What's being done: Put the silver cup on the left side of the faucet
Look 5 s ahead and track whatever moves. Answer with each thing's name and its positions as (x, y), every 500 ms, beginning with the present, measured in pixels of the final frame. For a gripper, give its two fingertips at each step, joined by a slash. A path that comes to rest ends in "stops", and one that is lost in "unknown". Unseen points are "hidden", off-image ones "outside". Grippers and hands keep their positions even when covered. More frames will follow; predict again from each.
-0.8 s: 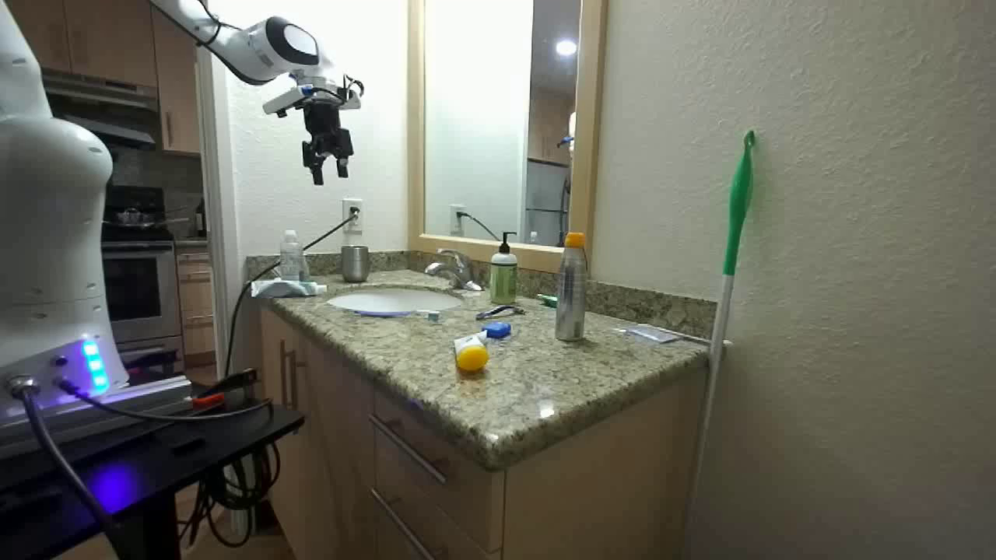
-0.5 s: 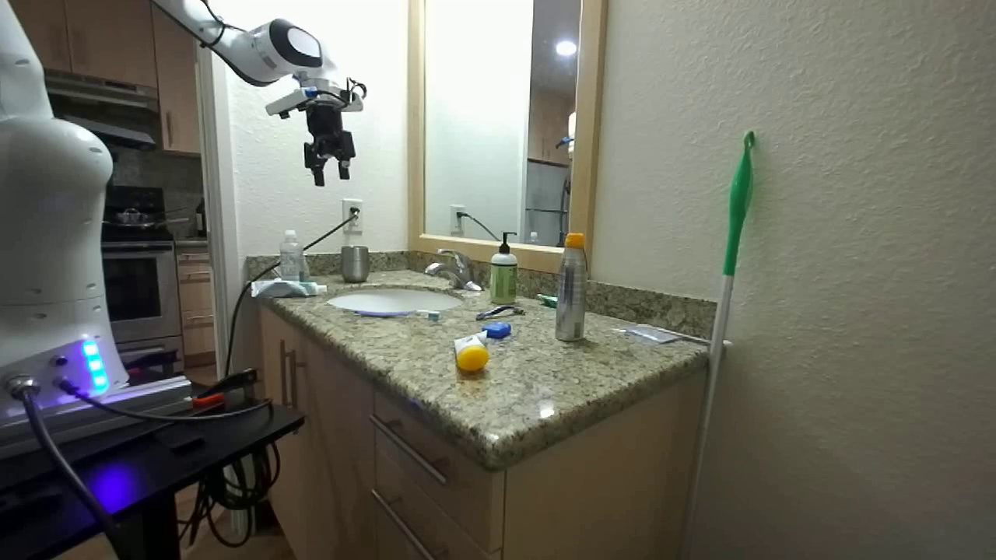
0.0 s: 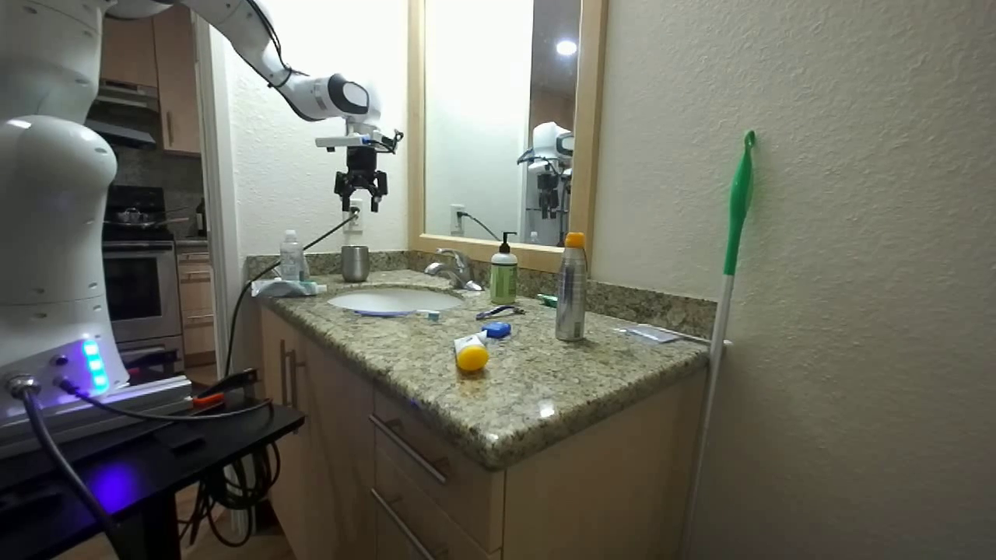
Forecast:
silver cup: (355, 264) (355, 264) (355, 264) (355, 264) (355, 264) (355, 264) (355, 264) (355, 264) (355, 264) (356, 259) (354, 236)
gripper: (375, 213)/(348, 213) (366, 232)/(337, 230) (364, 236)/(338, 234) (366, 248)/(345, 246) (366, 242)/(345, 240) (369, 240)/(349, 238) (370, 243)/(351, 240) (377, 257)/(359, 255) (370, 259)/(360, 257) (365, 256)/(364, 255) (363, 231)/(362, 230)

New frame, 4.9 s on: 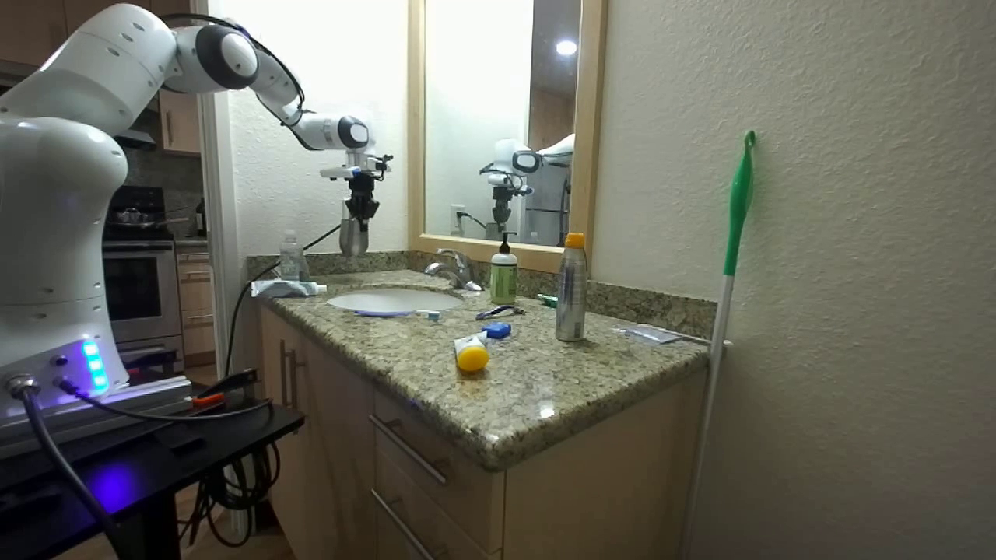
silver cup: (353, 236) (361, 231) (382, 234) (409, 241) (424, 247) (429, 253) (434, 259) (435, 266) stops
gripper: (364, 233)/(363, 232) (375, 222)/(374, 222) (392, 228)/(391, 229) (435, 235)/(434, 235) (428, 241)/(427, 241) (432, 253)/(431, 253) (437, 254)/(437, 254) (438, 261)/(437, 261) (441, 260)/(439, 260) (436, 254)/(429, 252) (426, 212)/(415, 208)

